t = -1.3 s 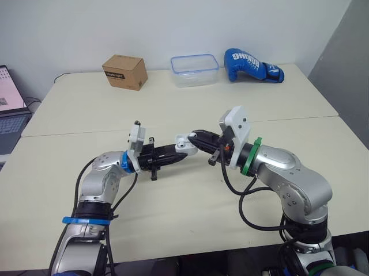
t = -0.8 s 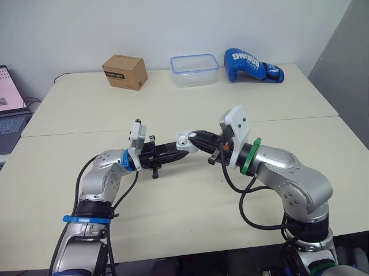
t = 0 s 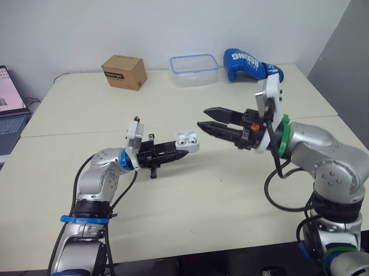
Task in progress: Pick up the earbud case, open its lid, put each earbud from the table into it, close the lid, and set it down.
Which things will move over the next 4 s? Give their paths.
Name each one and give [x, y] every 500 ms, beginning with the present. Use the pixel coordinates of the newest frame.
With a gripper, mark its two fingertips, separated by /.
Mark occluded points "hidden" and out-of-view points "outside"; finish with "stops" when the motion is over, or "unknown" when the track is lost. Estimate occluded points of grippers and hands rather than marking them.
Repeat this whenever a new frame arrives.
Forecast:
white earbud case: [187, 141] [191, 146] [192, 148] [191, 152] [191, 150] [193, 145] [195, 153] [191, 153] [187, 153]
white earbud: [193, 141] [197, 145] [197, 147] hidden hidden hidden hidden hidden hidden
left gripper: [189, 152]/[186, 144] [192, 157]/[189, 148] [193, 159]/[190, 150] [191, 159]/[189, 151] [192, 157]/[189, 149] [194, 149]/[192, 146] [197, 156]/[193, 153] [193, 158]/[186, 152] [191, 159]/[179, 151]
right gripper: [197, 124]/[203, 111] [197, 132]/[197, 129] [180, 138]/[180, 136] [179, 138]/[179, 136] [189, 142]/[190, 139] [227, 151]/[227, 149] [229, 148]/[230, 147] [229, 151]/[230, 149] [229, 153]/[229, 151]

